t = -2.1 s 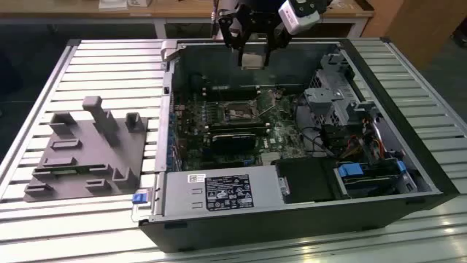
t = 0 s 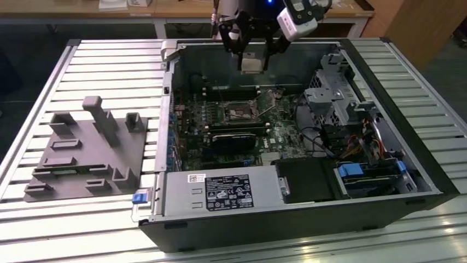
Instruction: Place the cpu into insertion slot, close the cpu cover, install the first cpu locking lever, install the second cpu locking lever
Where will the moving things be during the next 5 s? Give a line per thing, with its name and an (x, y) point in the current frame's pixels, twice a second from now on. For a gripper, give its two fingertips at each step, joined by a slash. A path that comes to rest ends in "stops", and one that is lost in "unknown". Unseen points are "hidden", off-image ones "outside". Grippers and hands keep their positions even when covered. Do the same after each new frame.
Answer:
square silver CPU: (252, 66) (252, 67) (252, 68) (252, 69) (252, 70) (252, 71) (252, 72) (251, 73) (251, 75) (251, 77) (250, 80)
gripper: (262, 73)/(241, 73) (262, 74)/(241, 74) (262, 75)/(241, 75) (261, 76)/(241, 76) (261, 77)/(241, 77) (261, 78)/(240, 78) (261, 79)/(240, 79) (261, 80)/(240, 80) (260, 81)/(240, 81) (260, 83)/(240, 83) (260, 87)/(240, 88)

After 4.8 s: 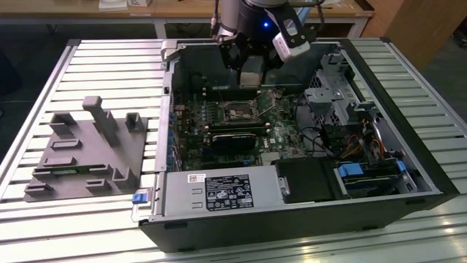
square silver CPU: (250, 79) (249, 83) (248, 86) (247, 88) (246, 90) (246, 92) (245, 94) stops
gripper: (260, 86)/(240, 86) (260, 89)/(240, 89) (258, 91)/(239, 92) (257, 94)/(237, 95) (255, 95)/(236, 96) (254, 96)/(236, 97) (254, 98)/(235, 99) stops

